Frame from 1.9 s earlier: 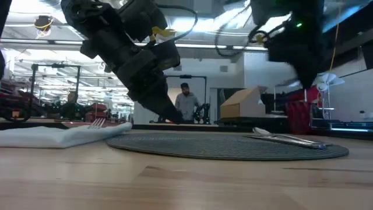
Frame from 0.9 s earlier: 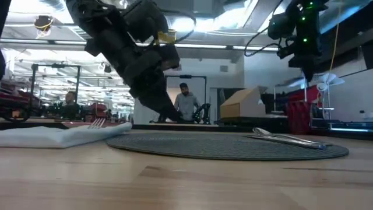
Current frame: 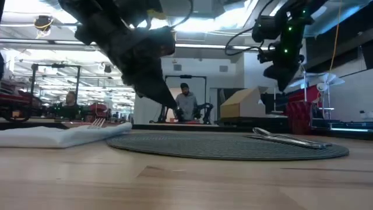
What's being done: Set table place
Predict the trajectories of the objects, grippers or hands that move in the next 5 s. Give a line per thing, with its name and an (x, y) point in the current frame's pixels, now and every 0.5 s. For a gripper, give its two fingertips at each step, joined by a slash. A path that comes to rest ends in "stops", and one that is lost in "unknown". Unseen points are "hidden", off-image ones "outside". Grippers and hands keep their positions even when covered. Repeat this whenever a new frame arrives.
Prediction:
red translucent cup: (299, 118) (299, 118) (299, 118) (299, 118) (293, 117) (279, 115) (265, 113) (272, 115) (273, 114) (275, 115) (268, 102)
left gripper: (174, 109)/(177, 107) (166, 113)/(169, 111) (162, 118)/(164, 116) (161, 119)/(164, 117) (161, 119)/(163, 117) (161, 119)/(163, 117) (161, 120)/(163, 117) (161, 120)/(163, 117) (161, 120)/(163, 117) (150, 126)/(153, 124) (146, 129)/(149, 127)
right gripper: (283, 92)/(280, 89) (281, 109)/(276, 105) (283, 111)/(277, 107) (285, 110)/(278, 107) (282, 113)/(277, 109) (272, 113)/(271, 109) (263, 113)/(265, 110) (270, 114)/(272, 110) (273, 114)/(274, 111) (274, 113)/(275, 110) (267, 94)/(268, 91)

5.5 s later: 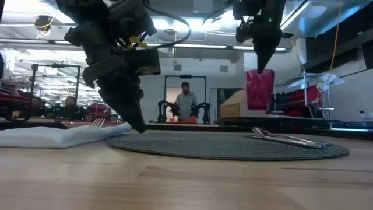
red translucent cup: (260, 90) (268, 107) (267, 111) (266, 111) (266, 111) (266, 114) stops
right gripper: (259, 74)/(261, 72) (268, 91)/(269, 89) (266, 94)/(268, 92) (265, 94)/(267, 92) (265, 94)/(267, 92) (264, 94)/(266, 91) (265, 87)/(267, 85) (275, 76)/(277, 74) (293, 99)/(294, 97) (311, 129)/(308, 127) (311, 140)/(308, 138)

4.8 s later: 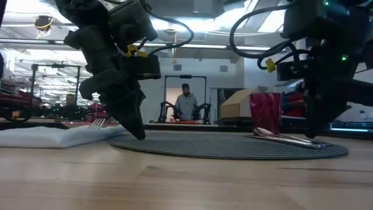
metal spoon: (288, 137) (288, 137) (286, 137) (290, 138) (294, 138) (294, 138) (294, 138) (298, 139) stops
left gripper: (140, 139)/(145, 138) (140, 139)/(145, 138) (137, 139)/(141, 138) (135, 138)/(140, 136) (137, 132)/(141, 131) (140, 126)/(144, 124) (133, 121)/(137, 119) (115, 97)/(119, 95) (96, 103)/(99, 102) (89, 115)/(91, 113) (86, 123)/(89, 120)
right gripper: (311, 139)/(308, 136) (312, 142)/(308, 141) (307, 143)/(303, 141) (315, 145)/(310, 143) (320, 146)/(314, 144) (320, 146)/(314, 144) (320, 146)/(314, 144) (323, 144)/(318, 142) (321, 142)/(315, 139) stops

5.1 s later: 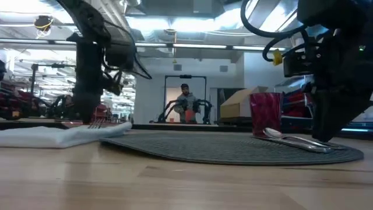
white plate with red rim: (91, 125) (91, 125) (94, 122) (108, 113) (112, 105) (125, 99) (148, 95) (188, 94) (190, 99) (193, 104) (195, 111)
left gripper: (86, 125)/(88, 121) (84, 126)/(87, 122) (87, 123)/(89, 119) (100, 105)/(101, 101) (105, 92)/(106, 87) (112, 83)/(113, 78) (128, 77)/(130, 72) (161, 76)/(163, 71) (164, 84)/(166, 79) (168, 92)/(170, 87) (169, 100)/(172, 95)
right gripper: (322, 142)/(314, 138) (322, 142)/(313, 138) (322, 142)/(313, 138) (322, 142)/(312, 137) (315, 130)/(309, 126) (332, 116)/(326, 113) (347, 103)/(342, 100) (347, 88)/(343, 86) (349, 87)/(344, 86) (351, 87)/(346, 85) (353, 86)/(347, 85)

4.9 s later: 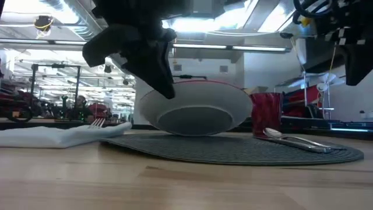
white plate with red rim: (195, 109) (193, 119) (190, 130) stops
left gripper: (171, 99)/(173, 93) (162, 108)/(169, 103) (153, 117)/(164, 112) (128, 126)/(140, 122) (105, 138)/(116, 136) (105, 144)/(112, 143) (105, 142)/(112, 142) (99, 121)/(105, 120) (125, 83)/(130, 80) (141, 71)/(145, 68) (118, 64)/(134, 47)
right gripper: (353, 86)/(347, 85) (353, 87)/(348, 85) (354, 87)/(348, 85) (355, 87)/(350, 85) (355, 87)/(350, 85) (355, 87)/(349, 85) (350, 87)/(345, 85) (300, 62)/(297, 59) (262, 73)/(260, 71) (258, 82)/(256, 80) (264, 97)/(262, 94)

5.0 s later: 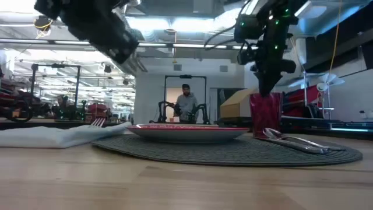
left gripper: (118, 64)/(134, 47) (120, 74)/(136, 56) (120, 76)/(136, 58) (120, 77)/(136, 58) (119, 78)/(135, 59) (118, 78)/(134, 59) (118, 76)/(134, 58) (110, 60)/(124, 41) (90, 54)/(102, 33) (77, 69)/(89, 48) (77, 69)/(89, 48)
right gripper: (264, 97)/(262, 94) (268, 103)/(266, 99) (269, 105)/(267, 101) (269, 106)/(268, 101) (269, 106)/(268, 101) (269, 104)/(268, 100) (268, 99)/(268, 96) (267, 80)/(265, 78) (258, 62)/(256, 59) (260, 65)/(258, 62) (274, 64)/(272, 59)

